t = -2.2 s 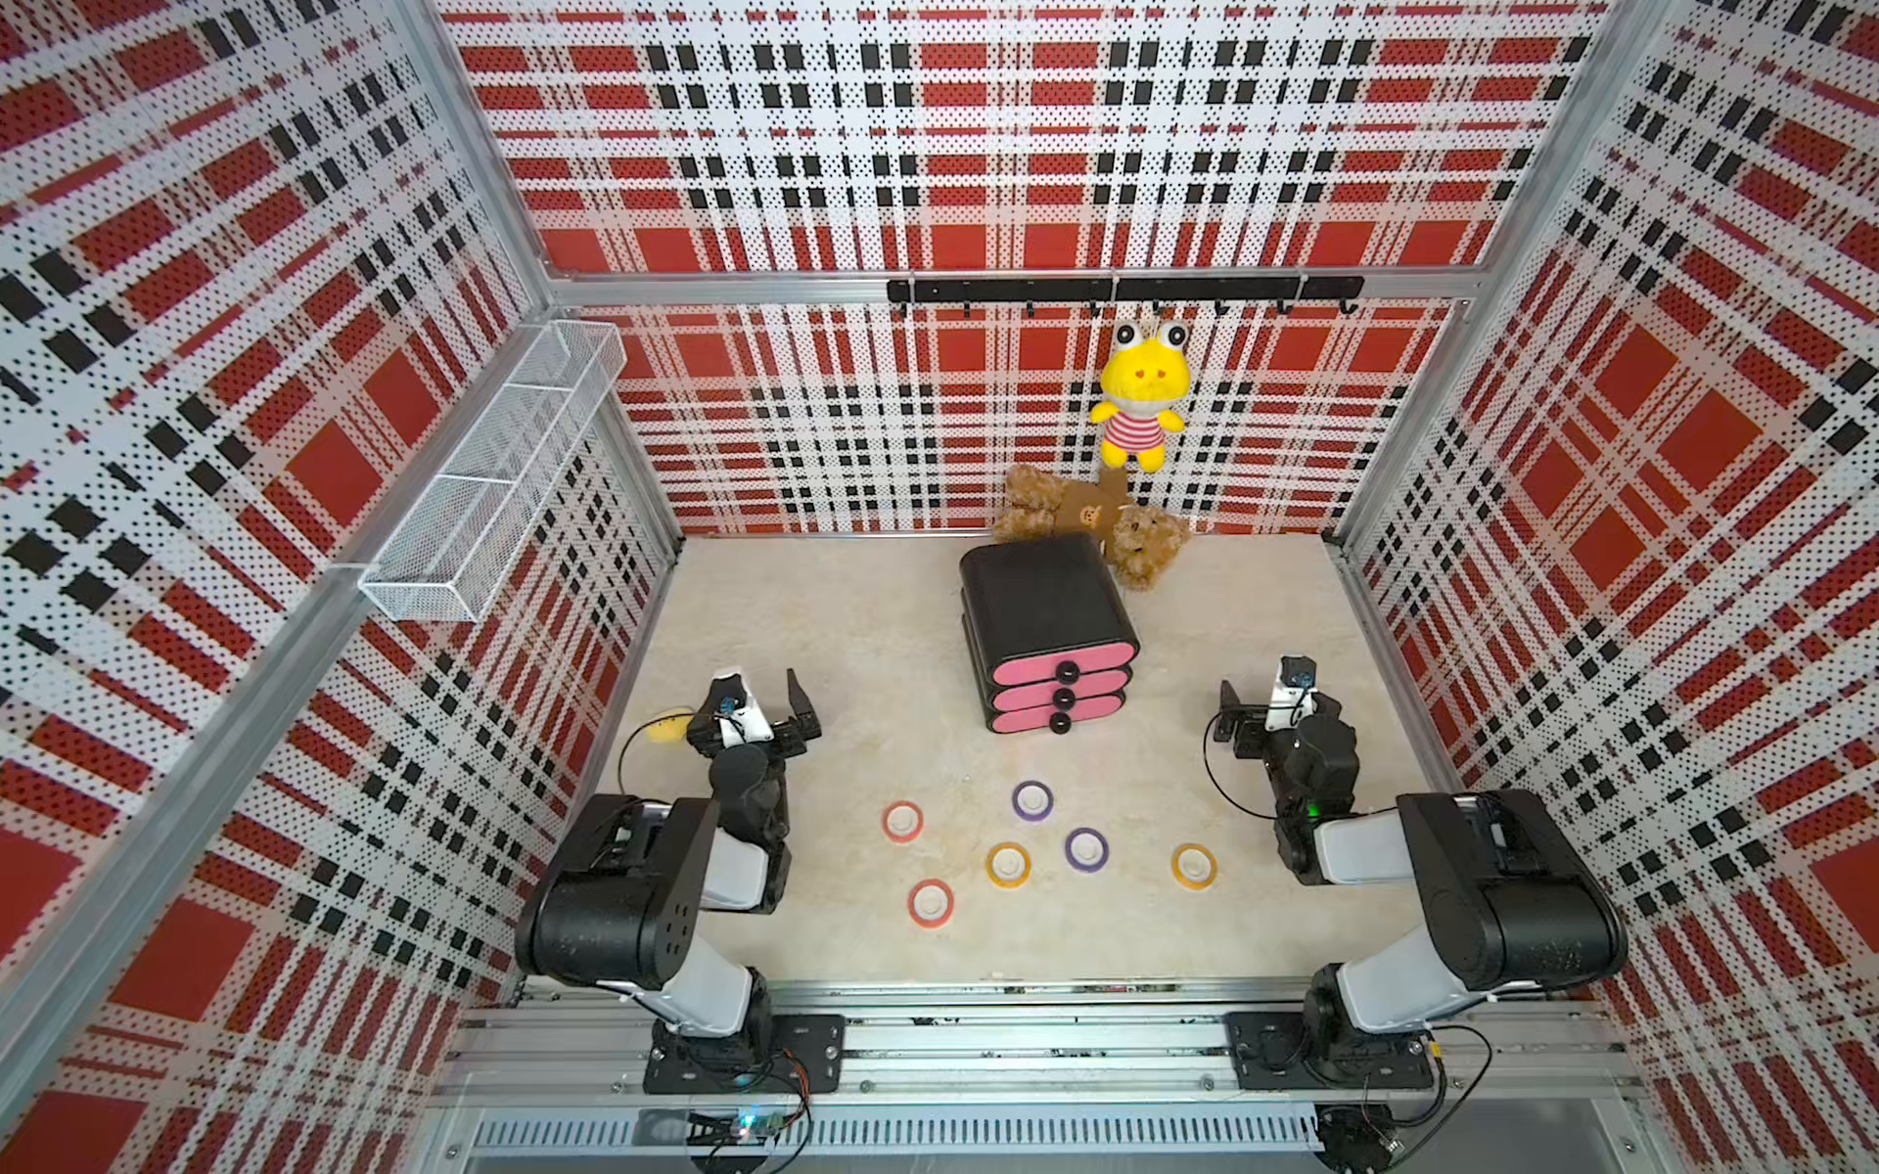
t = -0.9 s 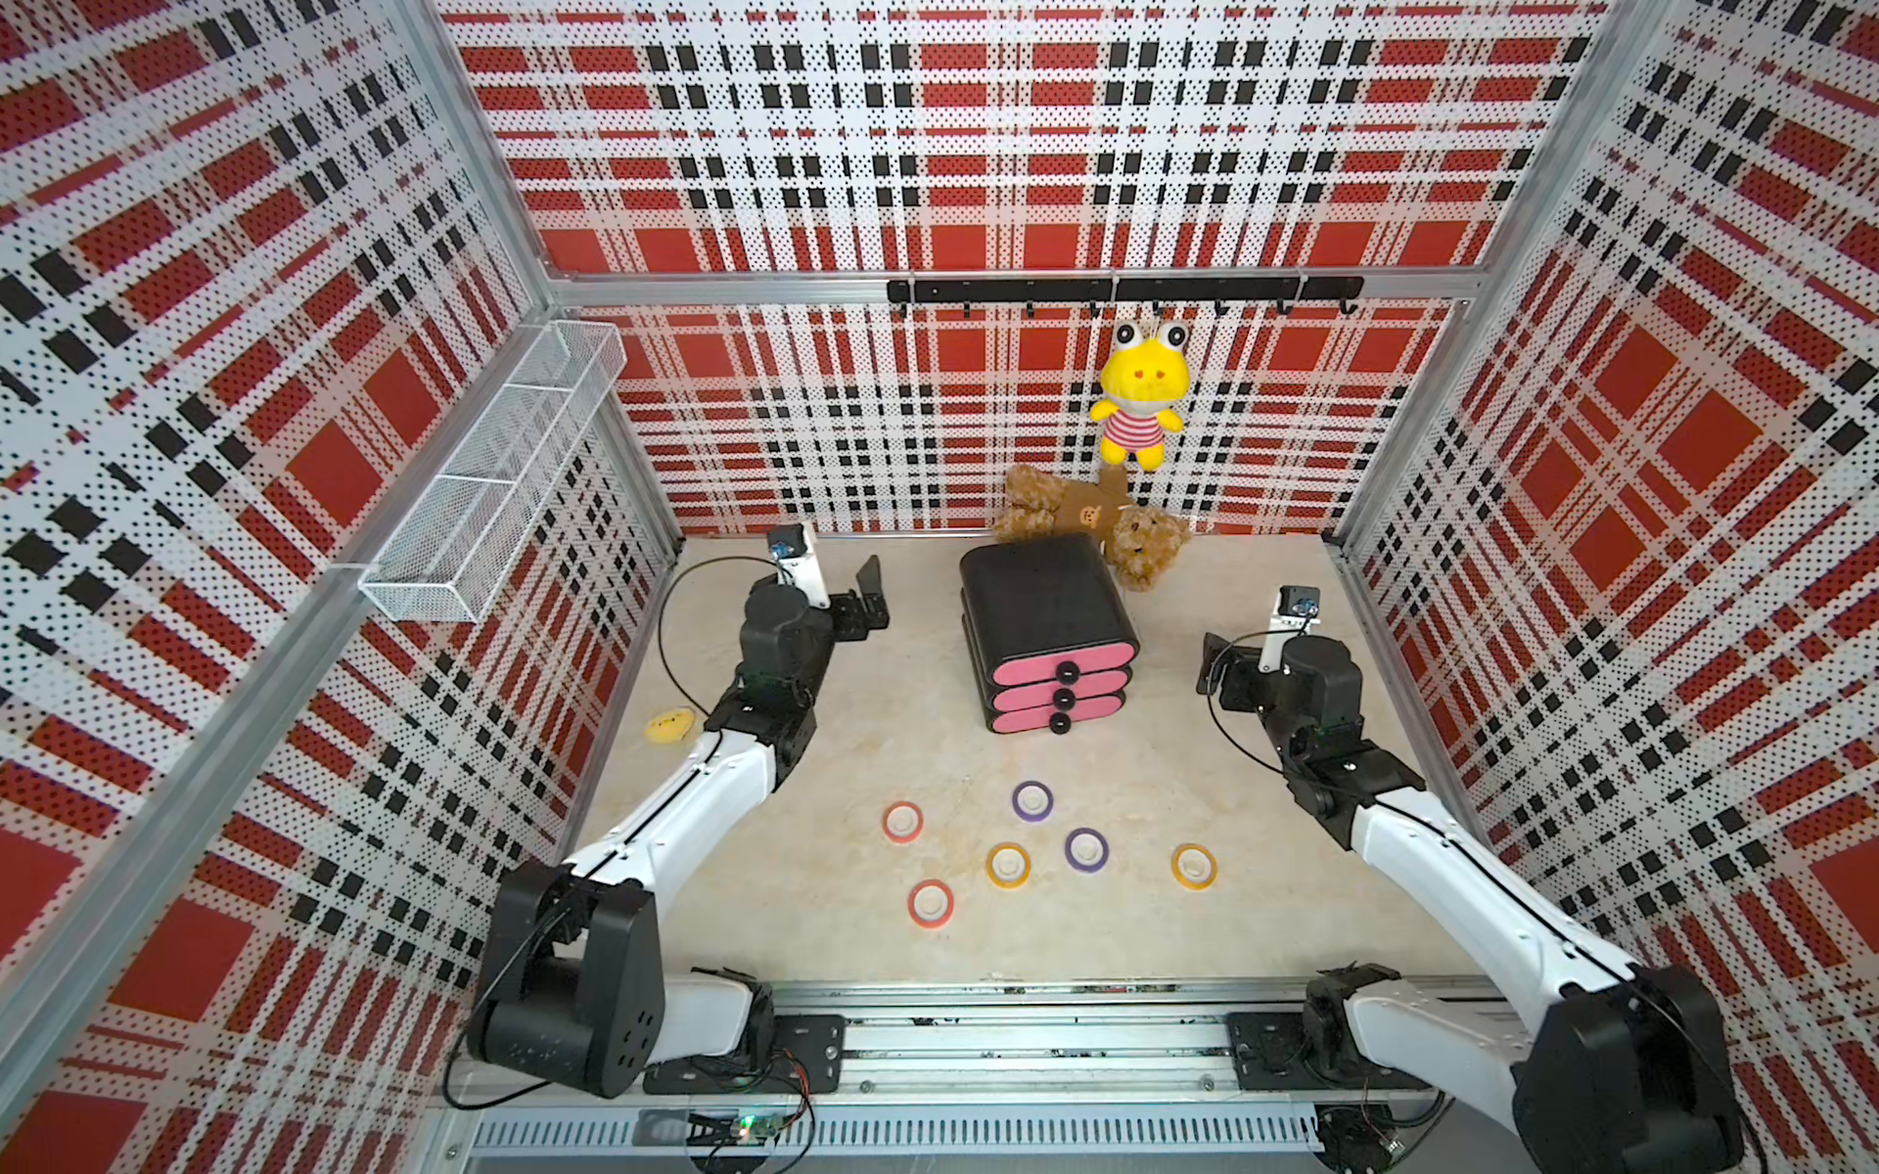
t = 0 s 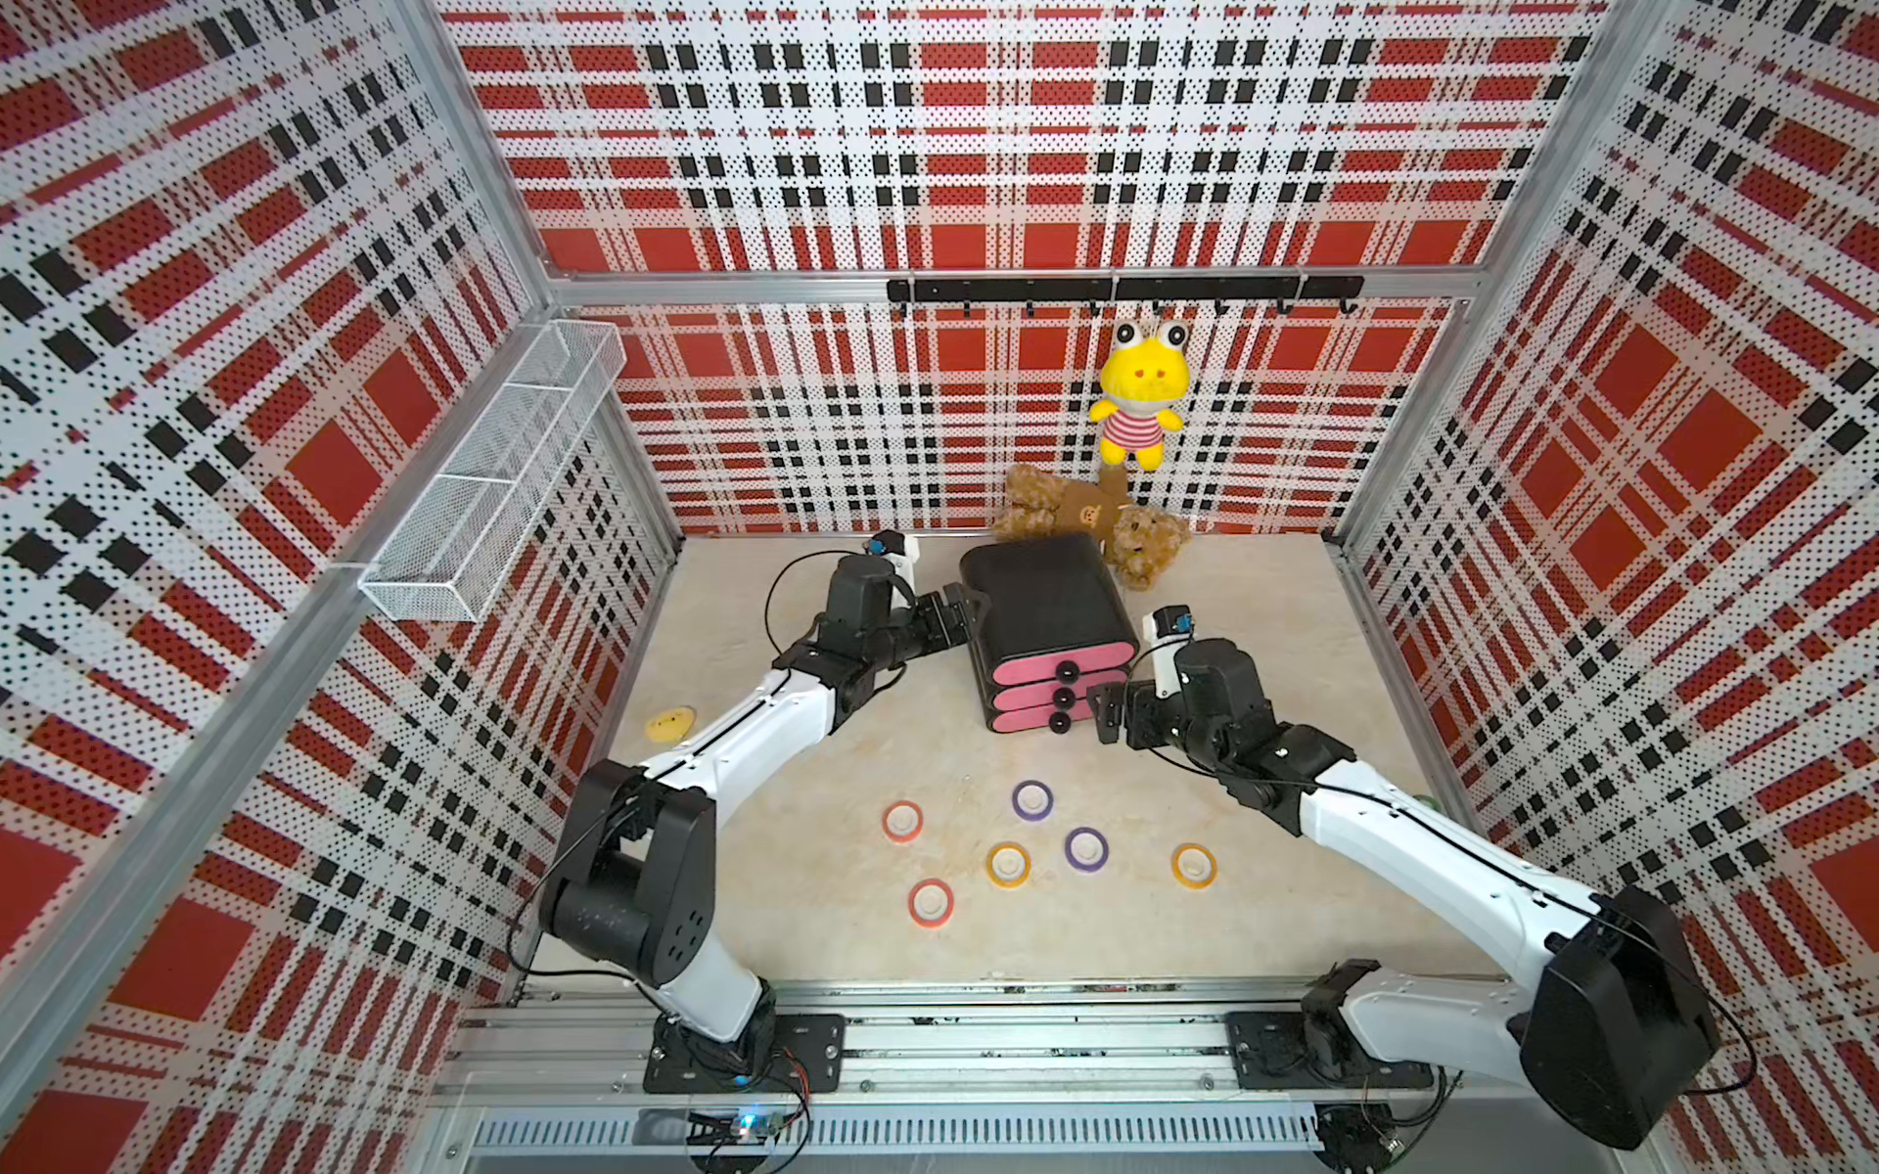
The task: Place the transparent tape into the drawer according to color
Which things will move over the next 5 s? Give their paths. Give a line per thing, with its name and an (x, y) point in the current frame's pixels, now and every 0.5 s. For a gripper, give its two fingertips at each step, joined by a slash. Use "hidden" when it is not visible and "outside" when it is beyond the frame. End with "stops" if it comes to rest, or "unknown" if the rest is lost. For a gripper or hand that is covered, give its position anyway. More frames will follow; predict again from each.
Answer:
pink drawer with black knob: (1051, 622) (1051, 622) (1051, 622) (1052, 622) (1055, 621) (1057, 619) (1057, 619) (1061, 629) (1067, 645) (1074, 664) (1079, 675)
robot's left gripper: (942, 618)/(988, 602) (962, 640)/(999, 623) (976, 642)/(1008, 626) stops
robot's right gripper: (1089, 692)/(1159, 685) (1071, 687)/(1139, 682) (1058, 684)/(1115, 681) (1052, 680)/(1101, 679) (1042, 675)/(1085, 672) (1051, 671)/(1095, 666) (1057, 668)/(1086, 664) (1061, 672)/(1086, 669) (1071, 694)/(1096, 691) (1075, 714)/(1101, 710) (1079, 728)/(1104, 723)

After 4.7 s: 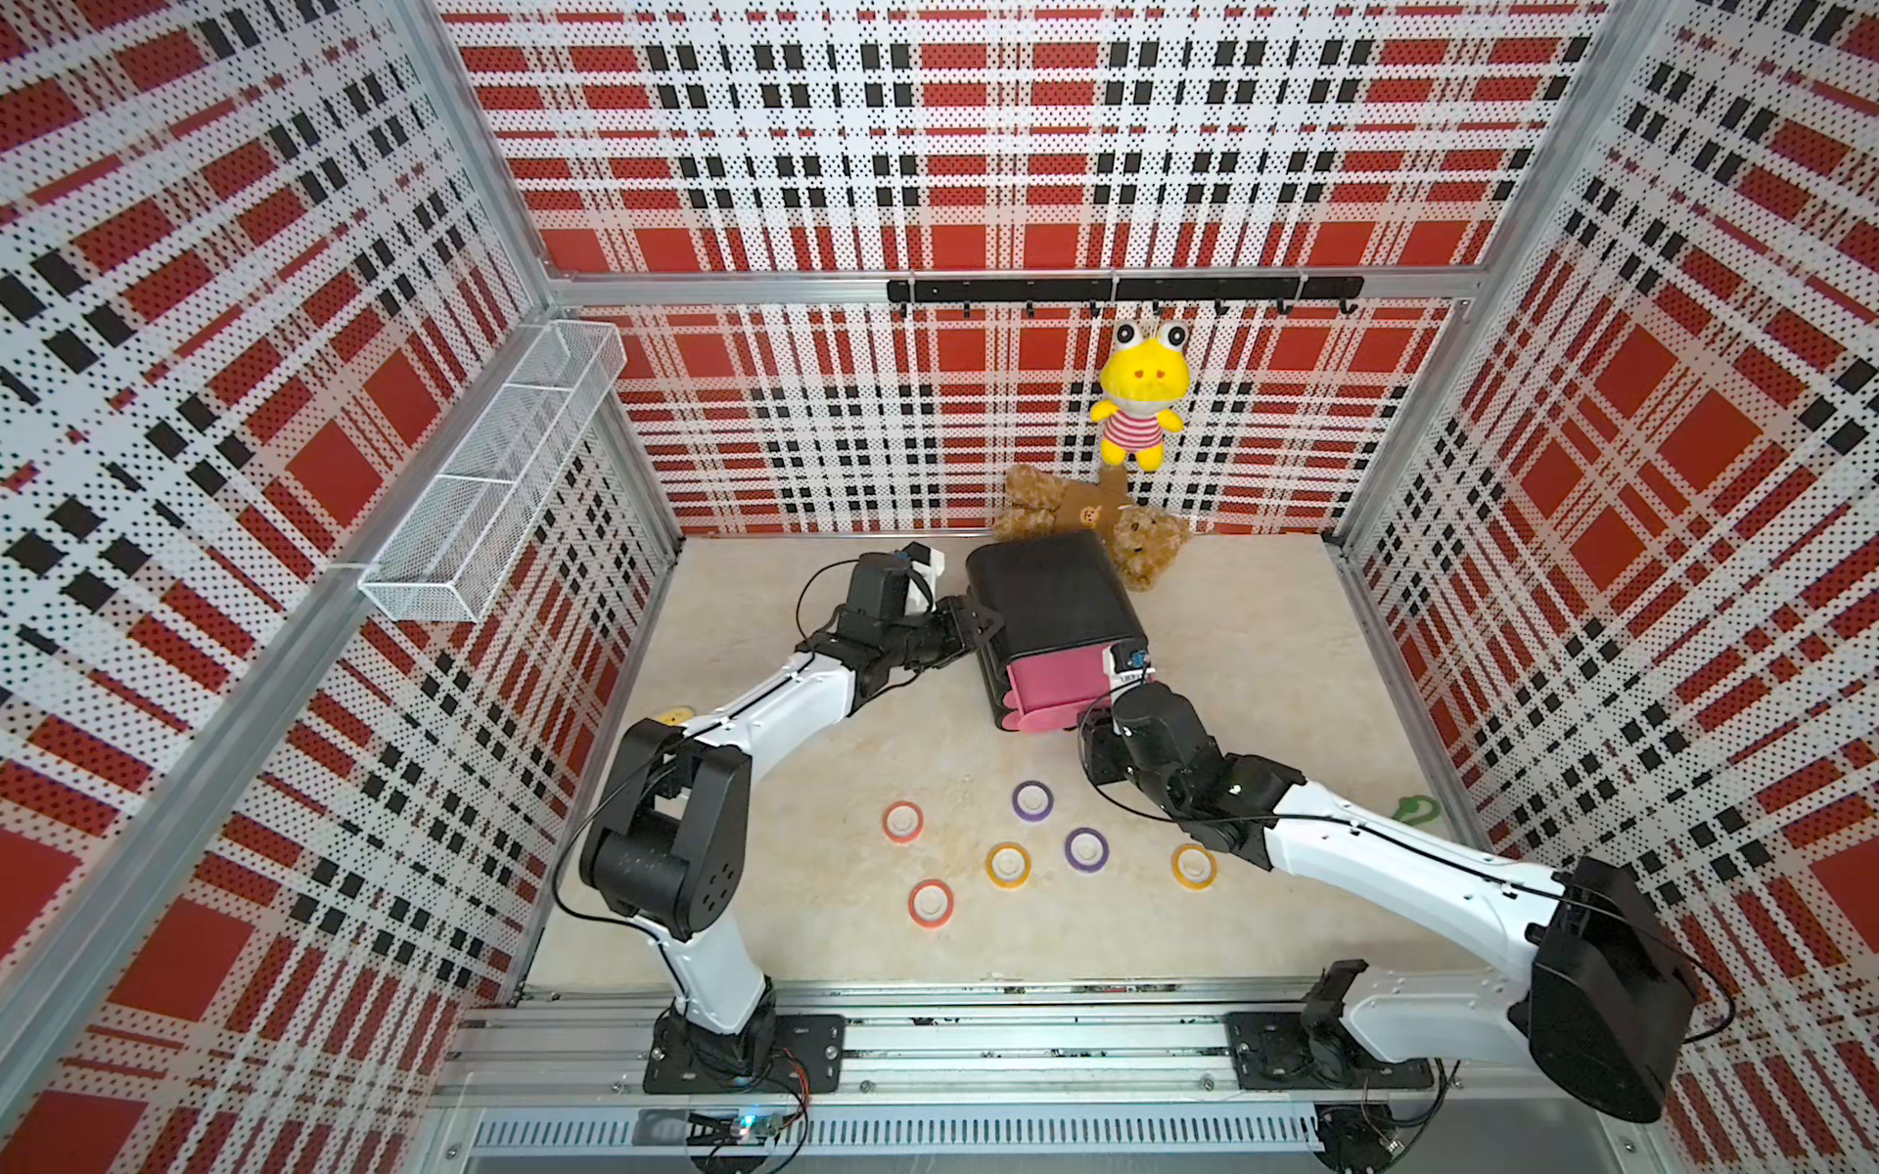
robot's left gripper: (983, 634)/(1003, 623) (983, 634)/(1003, 623) (982, 635)/(1004, 623) (974, 641)/(1007, 624) (950, 644)/(999, 626) (928, 622)/(985, 611) (925, 638)/(981, 627) stops
robot's right gripper: (1078, 721)/(1103, 717) (1076, 728)/(1107, 723) (1067, 729)/(1120, 720) (1108, 737)/(1186, 734) (1144, 787)/(1224, 794) (1161, 853)/(1241, 865) (1162, 857)/(1231, 868) (1160, 854)/(1222, 863) stops

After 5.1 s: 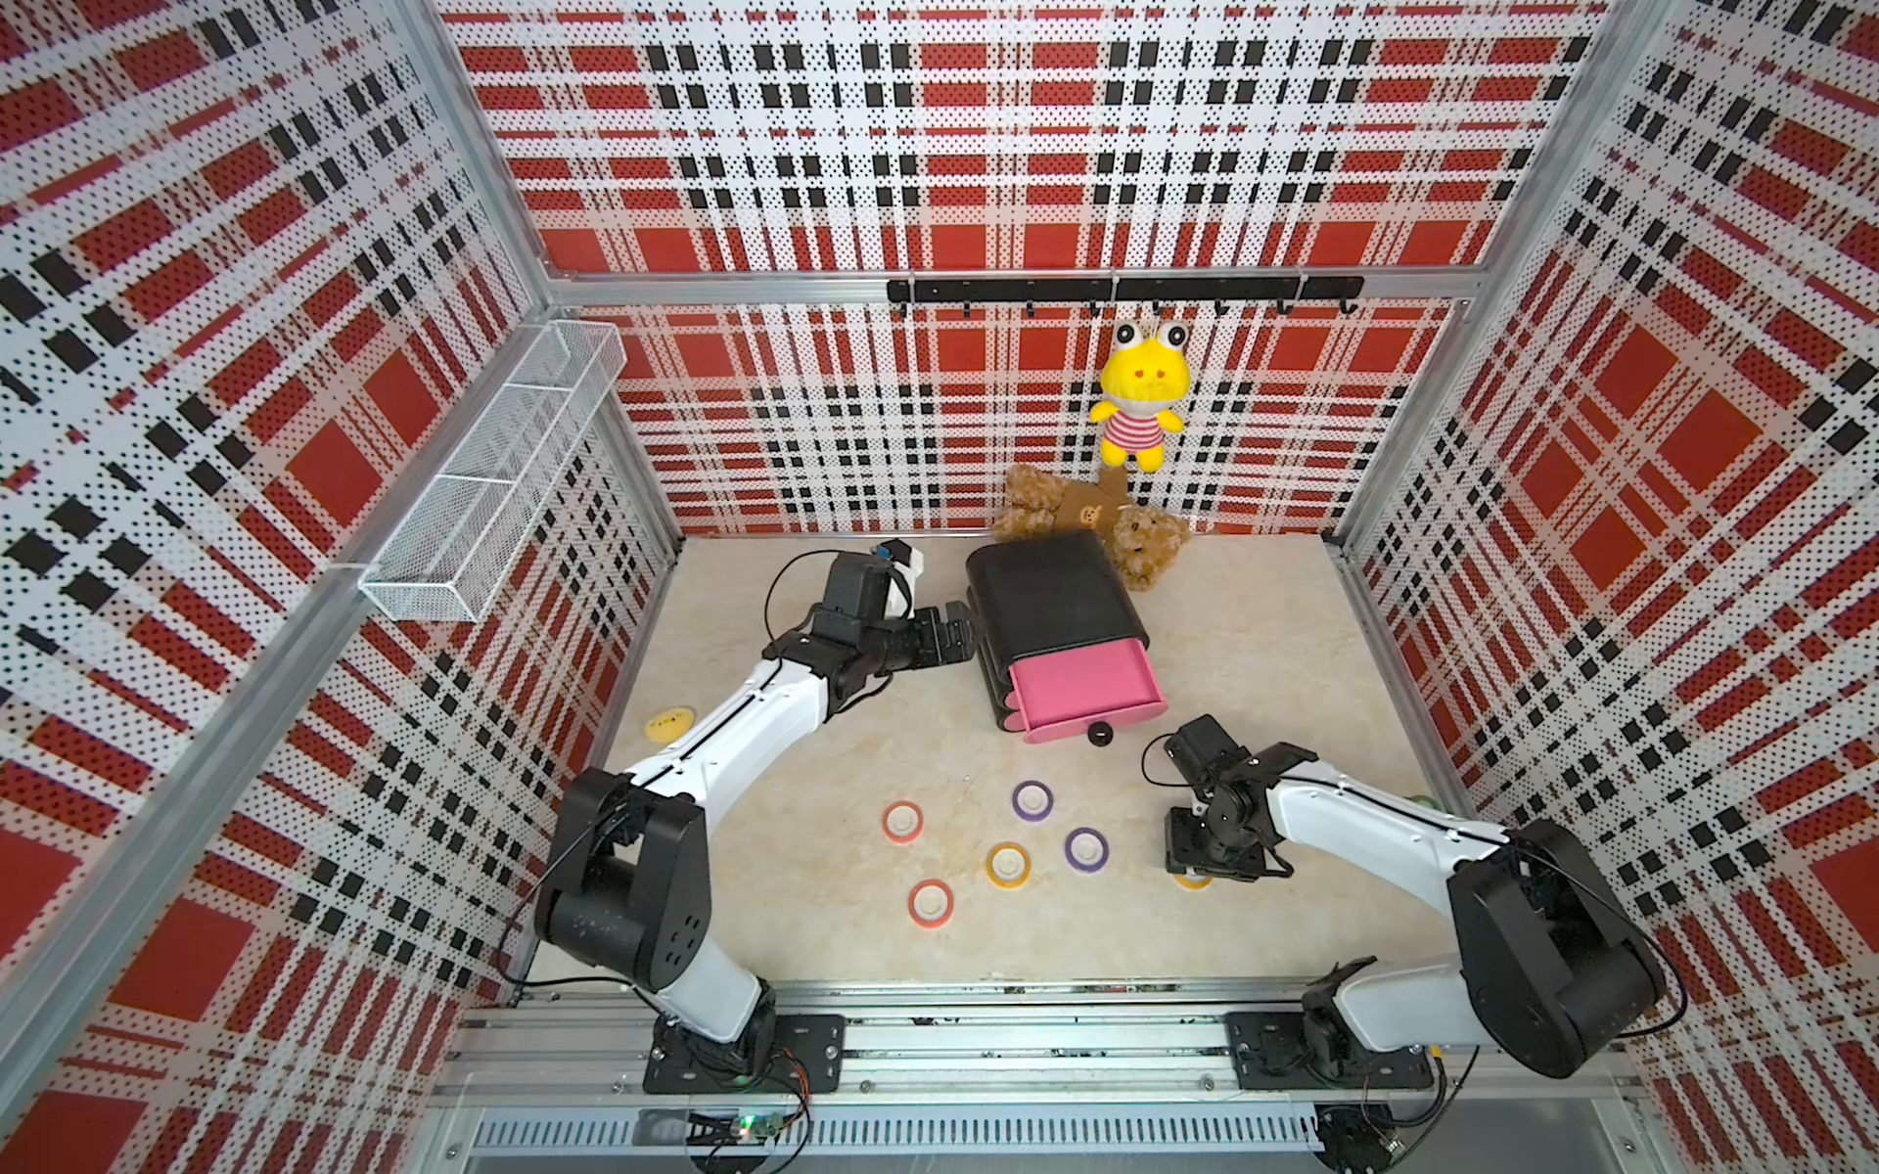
orange tape ring: (1195, 866) (1198, 848) (1216, 787) (1205, 714) (1158, 674) (1123, 669) (1113, 696) stops
robot's left gripper: (925, 638)/(983, 627) (924, 638)/(982, 626) (925, 638)/(983, 627) (925, 638)/(983, 627) (925, 638)/(984, 627) (924, 638)/(983, 627) (918, 646)/(980, 636) (939, 692)/(1010, 698) (989, 802)/(1062, 832) (974, 853)/(1042, 888) (972, 854)/(1038, 887)
robot's right gripper: (1170, 864)/(1214, 870) (1173, 844)/(1218, 850) (1194, 775)/(1241, 785) (1180, 698)/(1226, 707) (1127, 667)/(1170, 672) (1100, 668)/(1144, 669) (1090, 657)/(1147, 658) (1129, 664)/(1200, 671) (1150, 674)/(1216, 684) (1170, 691)/(1229, 706) (1173, 690)/(1231, 704)

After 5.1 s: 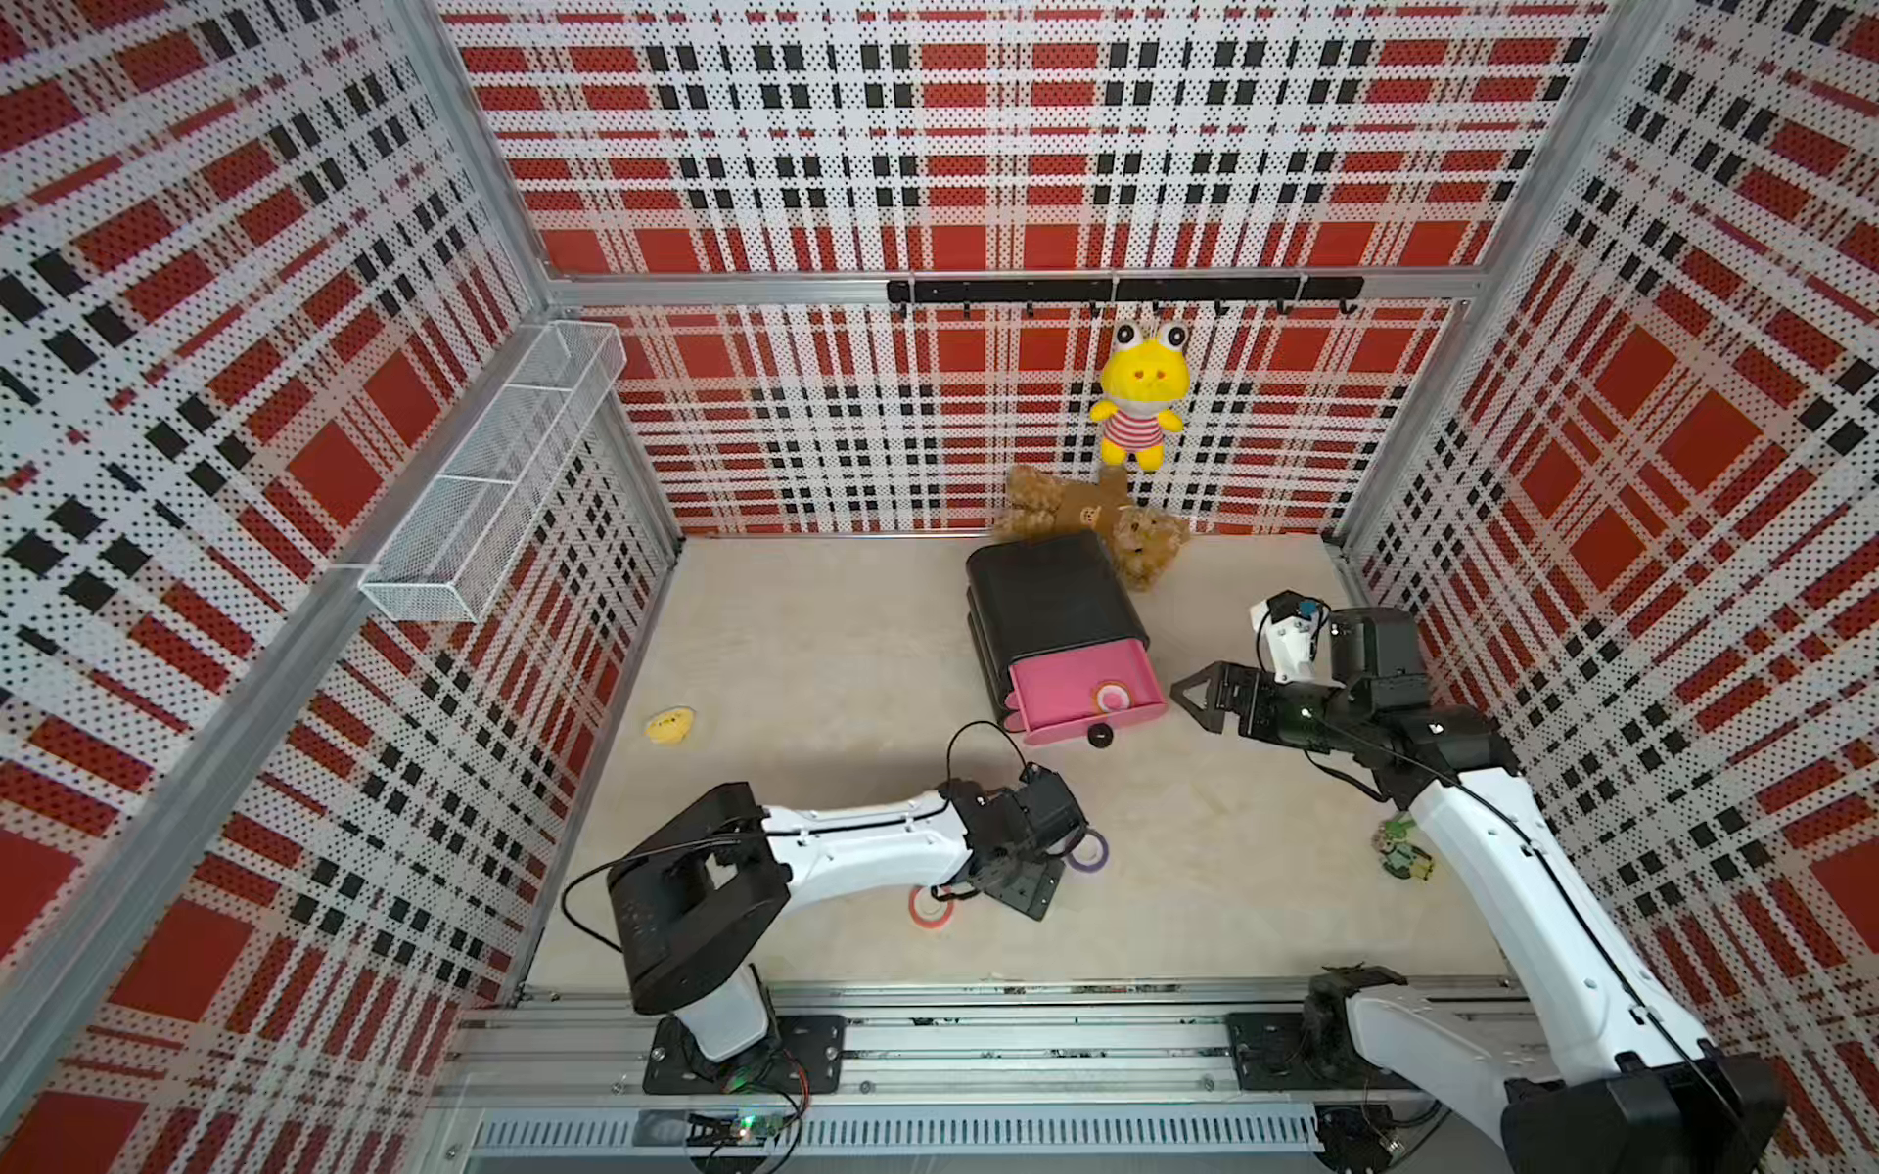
orange tape ring: hidden hidden hidden hidden hidden (1004, 878) hidden hidden (975, 754) (977, 763) (981, 775)
robot's left gripper: (972, 855)/(1036, 887) (978, 847)/(1037, 878) (985, 849)/(1031, 874) (990, 855)/(1029, 878) (985, 864)/(1023, 889) (984, 859)/(1023, 884) (982, 839)/(1022, 862) (989, 782)/(1034, 803) (1001, 682)/(1040, 698) (902, 717)/(967, 732) (907, 756)/(975, 769)

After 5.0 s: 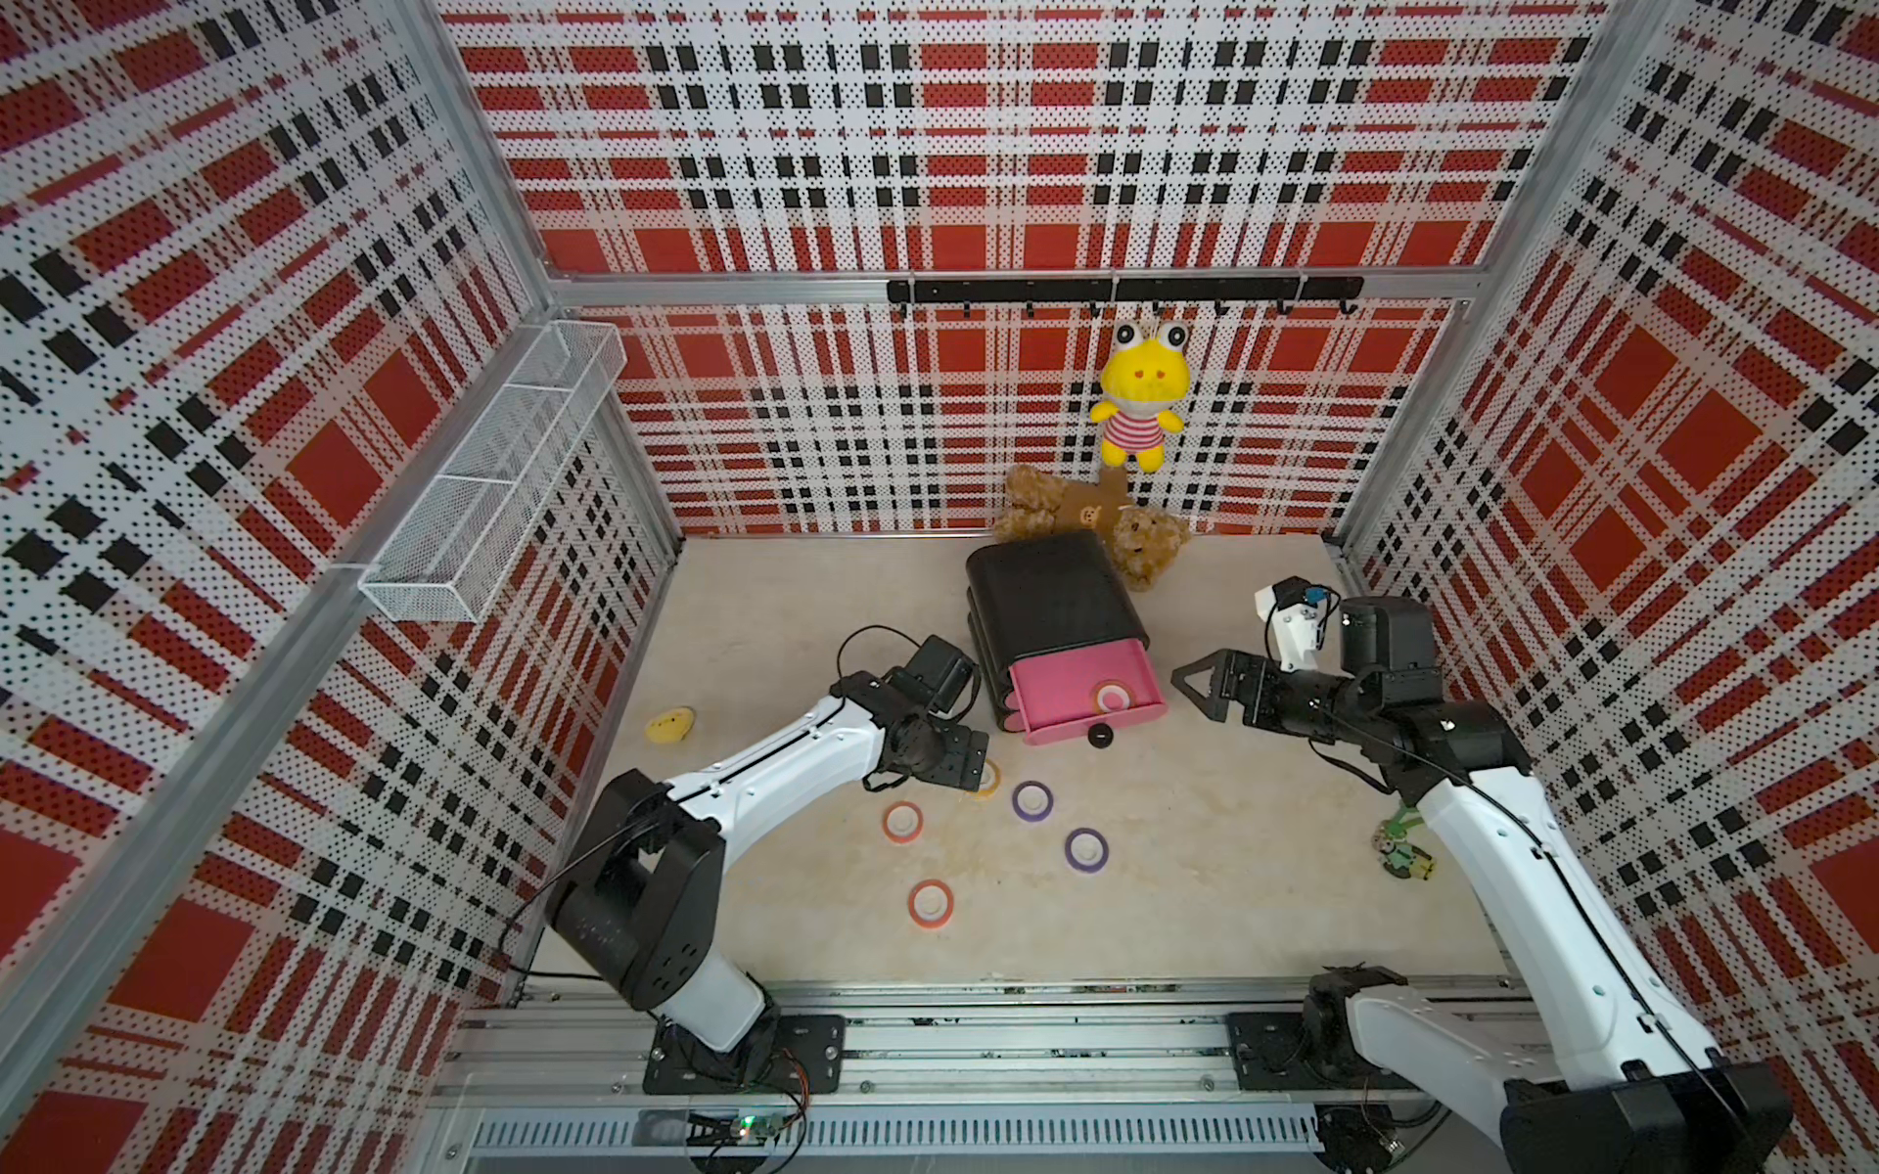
orange tape ring: (981, 775) (981, 775) hidden hidden hidden hidden hidden hidden hidden hidden (931, 760)
robot's left gripper: (907, 756)/(975, 769) (938, 753)/(1002, 771) (945, 773)/(1007, 790) (932, 770)/(992, 786) (924, 755)/(982, 771) (929, 752)/(980, 772) (916, 757)/(960, 772) stops

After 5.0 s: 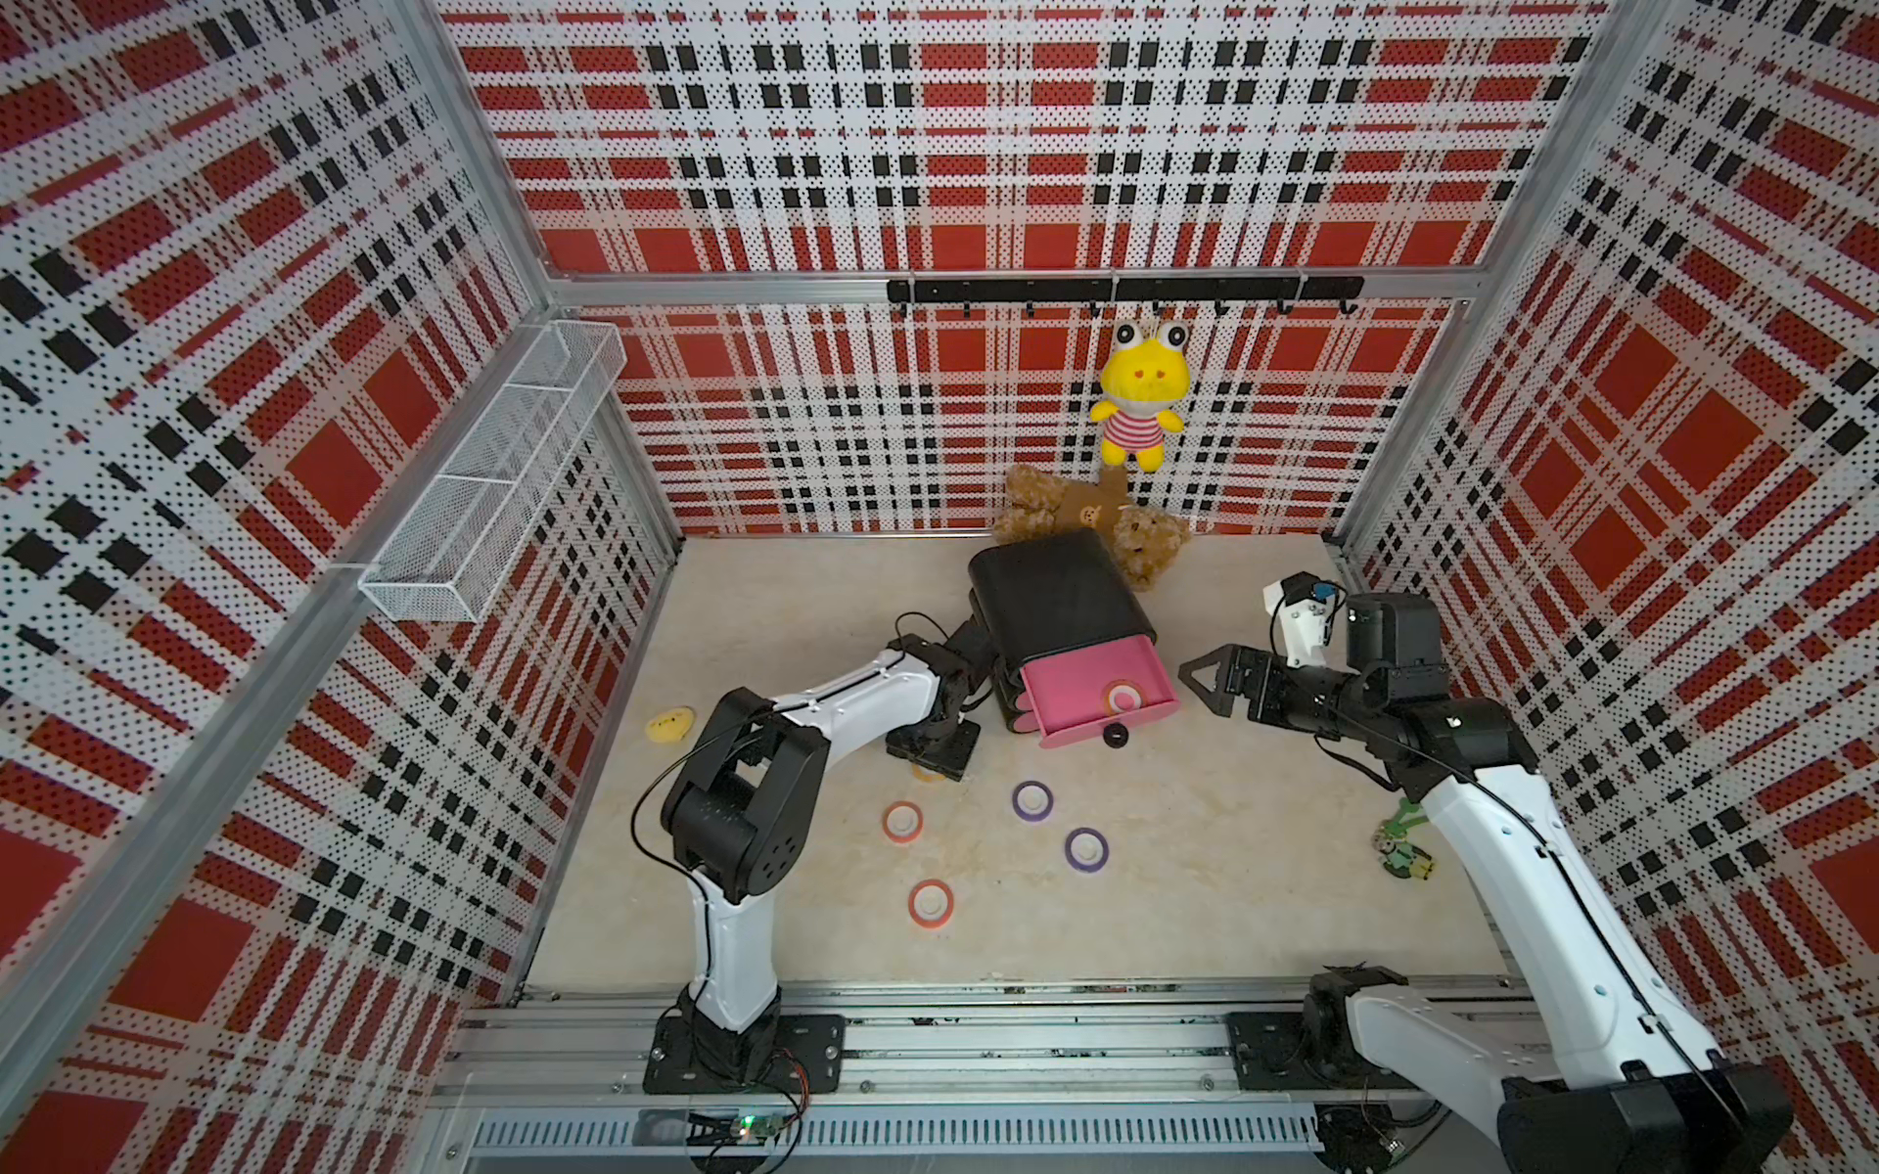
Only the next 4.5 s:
robot's left gripper: (914, 756)/(952, 770) (918, 725)/(957, 738) (942, 691)/(980, 703) (905, 726)/(966, 736) (920, 721)/(985, 738) (929, 735)/(986, 753) (930, 739)/(974, 753) (906, 750)/(957, 766) (918, 733)/(975, 748) (922, 736)/(967, 748)

